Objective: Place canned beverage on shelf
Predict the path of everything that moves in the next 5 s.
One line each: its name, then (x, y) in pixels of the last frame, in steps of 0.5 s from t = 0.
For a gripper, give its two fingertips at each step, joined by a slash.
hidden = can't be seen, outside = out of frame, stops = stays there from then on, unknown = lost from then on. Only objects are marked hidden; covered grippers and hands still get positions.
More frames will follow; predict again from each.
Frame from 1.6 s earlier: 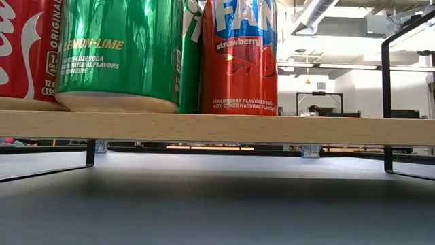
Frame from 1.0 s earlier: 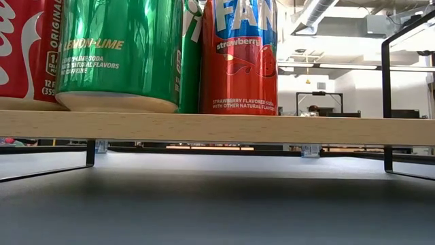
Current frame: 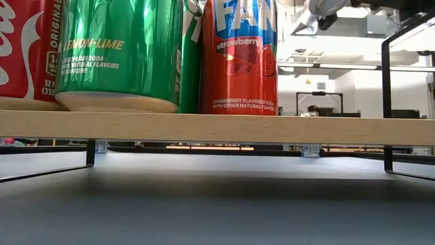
red strawberry Fanta can: (325, 0) (320, 27) (316, 55) (306, 76) (291, 99) (282, 121) (282, 131) (285, 131) (291, 132) stops
right gripper: (318, 0)/(309, 0) (312, 24)/(306, 28) (306, 49)/(302, 55) (295, 67)/(294, 76) (281, 91)/(281, 98) (274, 115)/(273, 121) (276, 128)/(275, 132) (281, 131)/(278, 135) (295, 135)/(285, 138) (319, 136)/(298, 141) outside

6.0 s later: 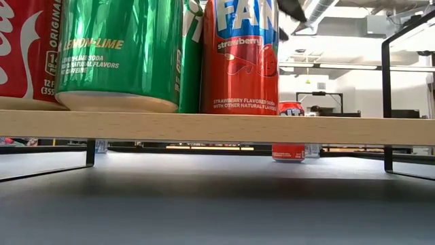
red strawberry Fanta can: (289, 132) (289, 132) (288, 132) (284, 132) (278, 131) (287, 104) (301, 31) hidden hidden hidden (258, 0)
left gripper: (307, 22)/(288, 39) (300, 76)/(285, 83) (301, 109)/(282, 113) (297, 117)/(275, 119) (291, 119)/(268, 121) (299, 84)/(272, 87) (313, 15)/(276, 16) outside outside outside outside

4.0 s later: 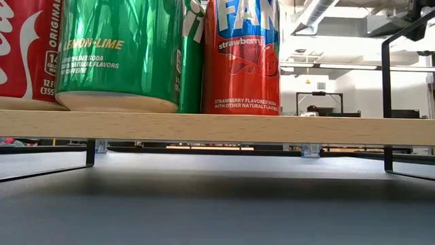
red strawberry Fanta can: hidden hidden (258, 0) (261, 0) (257, 0) (257, 9) (258, 18) (266, 24) stops
right gripper: (370, 35)/(366, 35) (370, 36)/(365, 35) (369, 37)/(364, 36) (369, 37)/(364, 36) (369, 37)/(364, 36) (371, 38)/(367, 37) (374, 39)/(370, 39) (376, 38)/(371, 41) (371, 21)/(366, 40) (367, 3)/(361, 40) (336, 37)/(339, 66)

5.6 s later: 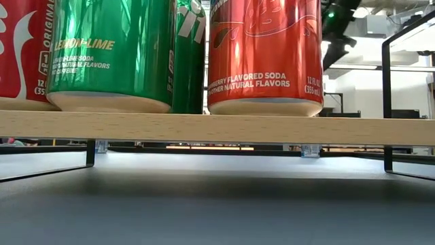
blue Red Bull can: (311, 135) (311, 135) (311, 135) (311, 135) (311, 133) (311, 131) hidden hidden (324, 33) (341, 36) (342, 43)
right gripper: (302, 61)/(316, 76) (299, 92)/(321, 102) (296, 112)/(318, 118) (299, 120)/(319, 123) (301, 122)/(319, 124) (299, 100)/(319, 102) (297, 60)/(322, 62) (302, 30)/(332, 31) (306, 0)/(343, 0) (320, 0)/(365, 0) (322, 5)/(367, 7)

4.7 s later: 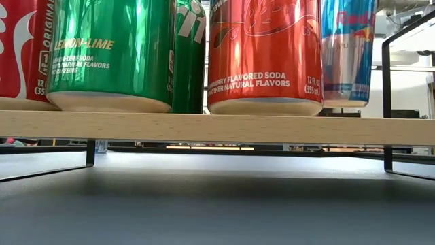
blue Red Bull can: (347, 37) (338, 47) (328, 56) (319, 65) (316, 65) (314, 66) (313, 67) (314, 69) stops
right gripper: (326, 0)/(374, 0) (319, 9)/(363, 12) (311, 18)/(352, 24) (303, 27)/(341, 35) (301, 30)/(337, 39) (298, 32)/(334, 42) (297, 34)/(333, 44) (297, 33)/(336, 42) (294, 15)/(335, 23) (288, 5)/(325, 12) outside

